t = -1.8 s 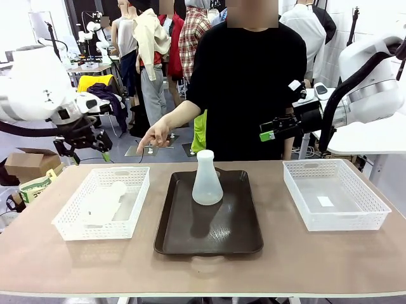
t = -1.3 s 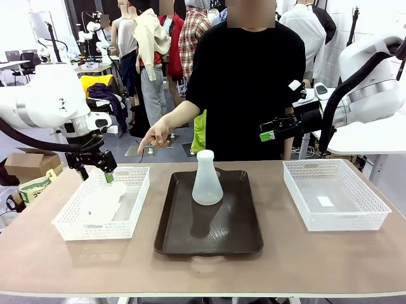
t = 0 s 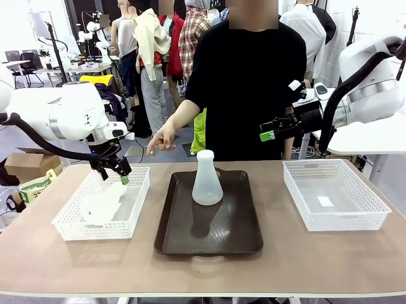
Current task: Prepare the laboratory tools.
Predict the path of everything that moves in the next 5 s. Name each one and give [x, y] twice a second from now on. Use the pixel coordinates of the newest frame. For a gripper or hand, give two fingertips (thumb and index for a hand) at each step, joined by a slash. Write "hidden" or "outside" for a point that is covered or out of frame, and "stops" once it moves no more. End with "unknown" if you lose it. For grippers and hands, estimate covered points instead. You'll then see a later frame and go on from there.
hand on the left: [167, 148]/[147, 155] [178, 141]/[166, 140] [196, 150]/[188, 150] outside outside outside outside outside outside outside outside
robot's left gripper: [126, 184]/[107, 180] [127, 189]/[108, 185] [128, 194]/[109, 190] [127, 196]/[114, 194] [125, 198]/[117, 196] [125, 198]/[117, 196] [128, 196]/[119, 194] [130, 193]/[115, 189] [131, 190]/[111, 185] [128, 192]/[114, 189] [126, 192]/[115, 189]

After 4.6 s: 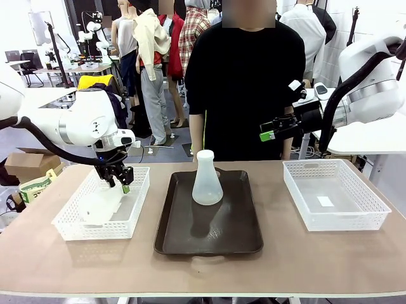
translucent plastic conical flask: [100, 205] [98, 203] [97, 203] [97, 203] [97, 203] [97, 203] [97, 203] [100, 197] [103, 191] [103, 186] [103, 187]
hand on the right: outside outside outside outside outside outside outside outside [263, 148]/[269, 151] [255, 141]/[261, 148] [246, 146]/[251, 159]
robot's left gripper: [128, 193]/[114, 189] [126, 192]/[115, 189] [125, 192]/[114, 189] [125, 192]/[114, 189] [125, 192]/[114, 189] [125, 192]/[114, 189] [125, 192]/[114, 189] [128, 189]/[116, 187] [131, 178]/[119, 176] [130, 171]/[118, 169] [130, 173]/[118, 171]

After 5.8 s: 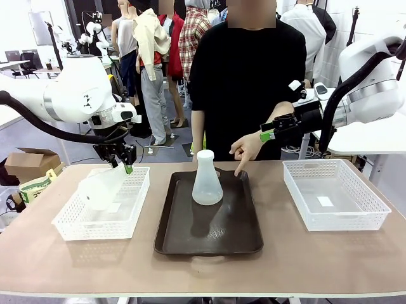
translucent plastic conical flask: [103, 187] [119, 175] [149, 178] [167, 184] [166, 186] [181, 193] [192, 200] [199, 205] stops
hand on the right: [230, 153]/[235, 175] [229, 152]/[233, 174] [228, 150]/[233, 173] [227, 149]/[232, 172] [224, 150]/[229, 174] [231, 146]/[233, 166] [241, 139]/[237, 153] [253, 141]/[249, 151] [262, 151]/[264, 161] outside outside
robot's left gripper: [130, 173]/[118, 171] [145, 160]/[134, 157] [181, 163]/[177, 156] [183, 170]/[188, 161] [185, 172]/[190, 164] [197, 181]/[205, 171] [203, 184]/[210, 174] [207, 191]/[214, 181] [204, 194]/[213, 181] [196, 195]/[208, 178] [190, 200]/[202, 184]

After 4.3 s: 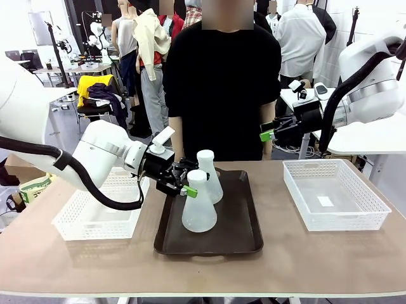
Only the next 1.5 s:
robot's left gripper: [199, 195]/[210, 178] [192, 198]/[204, 182] [189, 201]/[201, 184] [190, 201]/[202, 184]

